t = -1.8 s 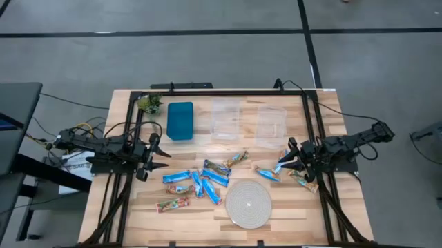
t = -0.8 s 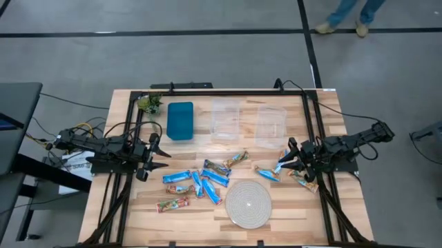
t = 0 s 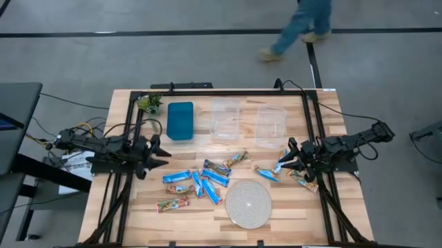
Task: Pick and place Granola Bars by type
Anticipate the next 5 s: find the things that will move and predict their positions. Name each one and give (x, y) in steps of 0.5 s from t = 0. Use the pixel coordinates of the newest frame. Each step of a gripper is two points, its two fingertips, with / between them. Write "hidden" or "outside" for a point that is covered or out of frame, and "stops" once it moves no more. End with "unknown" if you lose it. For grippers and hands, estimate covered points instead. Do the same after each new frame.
blue granola bar: (177, 177) (177, 177) (177, 177) (177, 177) (178, 178) (180, 176) (183, 118) (180, 119) (184, 121) stops
robot's left gripper: (172, 156)/(169, 162) (172, 143)/(171, 144) (180, 152)/(180, 156) (178, 170)/(180, 177) (179, 174)/(180, 180) (183, 172)/(183, 172) (179, 125)/(179, 126) (177, 113)/(182, 115) (189, 114)/(195, 117) (214, 116)/(216, 119) (215, 132)/(217, 136)
robot's right gripper: (280, 166)/(279, 162) (280, 166)/(279, 162) (280, 166)/(279, 162) (280, 166)/(279, 162) (280, 166)/(279, 162) (280, 166)/(279, 162) (280, 166)/(279, 162) (280, 166)/(279, 162) (280, 166)/(279, 162) (284, 155)/(281, 153) (284, 148)/(282, 147)

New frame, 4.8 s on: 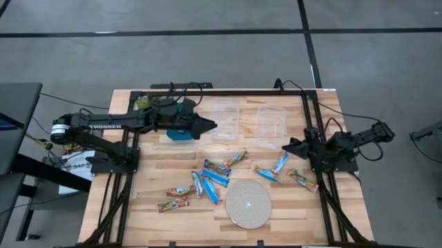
dark blue granola bar: (217, 167) (217, 167) (217, 167) (217, 167) (217, 167) (211, 156) (202, 137) (191, 121) (180, 122) (177, 124) (176, 125)
robot's left gripper: (215, 123)/(217, 126) (207, 146)/(208, 151) (205, 158)/(206, 162) (210, 163)/(210, 168) (212, 161)/(212, 166) (212, 163)/(212, 164) (214, 155)/(214, 155) (184, 121)/(184, 121) (177, 119)/(178, 120) (191, 135)/(193, 140) (206, 166)/(204, 172)
robot's right gripper: (284, 149)/(282, 148) (275, 151)/(275, 148) (263, 163)/(264, 159) (262, 165)/(263, 161) (260, 165)/(262, 162) (258, 165)/(260, 162) (246, 163)/(247, 160) (235, 137)/(237, 133) (234, 129)/(237, 126) (236, 138)/(237, 134) (248, 171)/(248, 166)

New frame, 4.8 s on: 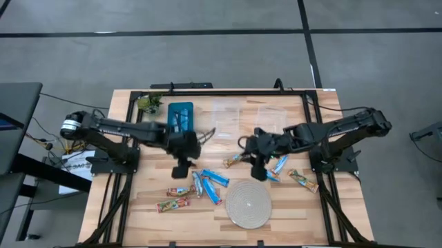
blue granola bar: (215, 177) (215, 177) (215, 177) (210, 158) (196, 123) (185, 114) (186, 119) (188, 123) stops
robot's left gripper: (197, 160)/(196, 166) (214, 173)/(212, 179) (214, 174)/(213, 179) (218, 166)/(218, 166) (187, 118)/(187, 118) (182, 116)/(184, 118) (186, 115)/(192, 119) (206, 120)/(206, 128) (213, 140)/(212, 147) (216, 150)/(215, 157) (218, 154)/(217, 161)
robot's right gripper: (242, 161)/(242, 157) (251, 179)/(251, 174) (251, 181)/(251, 177) (245, 181)/(245, 176) (230, 145)/(232, 141) (230, 127)/(232, 123) (235, 135)/(237, 131) (275, 159)/(278, 156) (294, 178)/(300, 172) (295, 186)/(301, 177) (296, 184)/(300, 178)

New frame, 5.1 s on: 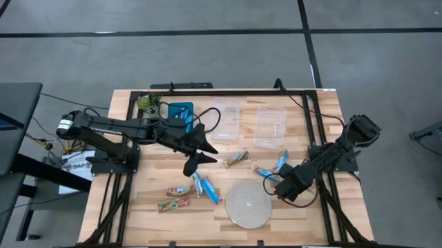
blue and orange granola bar: (267, 174) (267, 174) (267, 174) (267, 174) (267, 174) hidden hidden hidden (272, 124) (273, 128) (273, 128)
robot's left gripper: (218, 154)/(217, 161) (218, 152)/(218, 159) (218, 136)/(220, 143) (217, 133)/(219, 140) (218, 145)/(218, 152) (216, 155)/(215, 162) (216, 154)/(215, 161) (216, 152)/(215, 160) (216, 137)/(218, 144) (216, 136)/(218, 142) (216, 146)/(217, 153)
robot's right gripper: (298, 182)/(300, 178) (288, 177)/(288, 176) (273, 134)/(273, 134) (273, 121)/(276, 120) (266, 155)/(271, 149) (268, 178)/(272, 171) (264, 179)/(267, 173) (255, 163)/(255, 163) (271, 122)/(271, 122) (273, 123)/(277, 121) (281, 151)/(290, 149)

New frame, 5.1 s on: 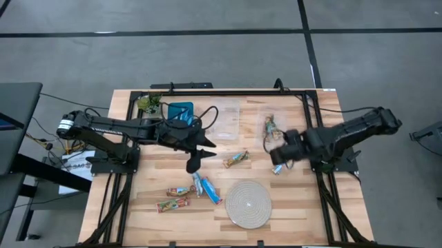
blue and orange granola bar: (280, 162) hidden hidden (280, 162) hidden hidden hidden hidden (264, 131) stops
robot's left gripper: (216, 147)/(216, 154) (215, 149)/(215, 155) (212, 153)/(212, 158) (212, 153)/(211, 158) (216, 141)/(216, 147) (213, 124)/(215, 129) (212, 128)/(214, 133) (204, 131)/(207, 134) (201, 133)/(205, 136) stops
robot's right gripper: (282, 158)/(292, 156) (278, 164)/(288, 165) (274, 167)/(284, 167) (275, 170)/(276, 170) (262, 153)/(263, 153) (275, 125)/(277, 124) (262, 125)/(269, 121) (248, 156)/(247, 147) (242, 163)/(241, 156) (236, 162)/(235, 158) (235, 157)/(235, 157)

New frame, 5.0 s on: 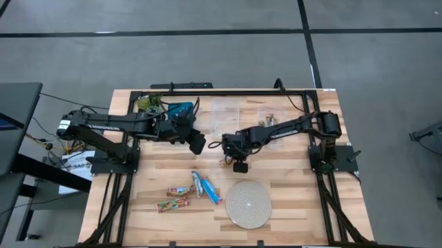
green and orange granola bar: (232, 158) (232, 158) (232, 158) (232, 158) (233, 157) hidden (269, 122) (268, 127) stops
robot's left gripper: (201, 133)/(204, 136) (201, 133)/(204, 136) (201, 133)/(204, 136) (201, 134)/(204, 137) (201, 134)/(204, 138) (201, 135)/(203, 139) (202, 135)/(204, 140) (202, 137)/(204, 142) (188, 164)/(188, 169) (175, 181)/(175, 186) (180, 192)/(180, 197)
robot's right gripper: (235, 157)/(235, 157) (235, 161)/(235, 155) (235, 161)/(233, 151) (236, 162)/(234, 153) (236, 161)/(236, 159) (245, 133)/(246, 132) (274, 119)/(276, 118) (269, 123)/(276, 119) (243, 155)/(247, 146) (240, 178)/(238, 169) (240, 179)/(239, 171)

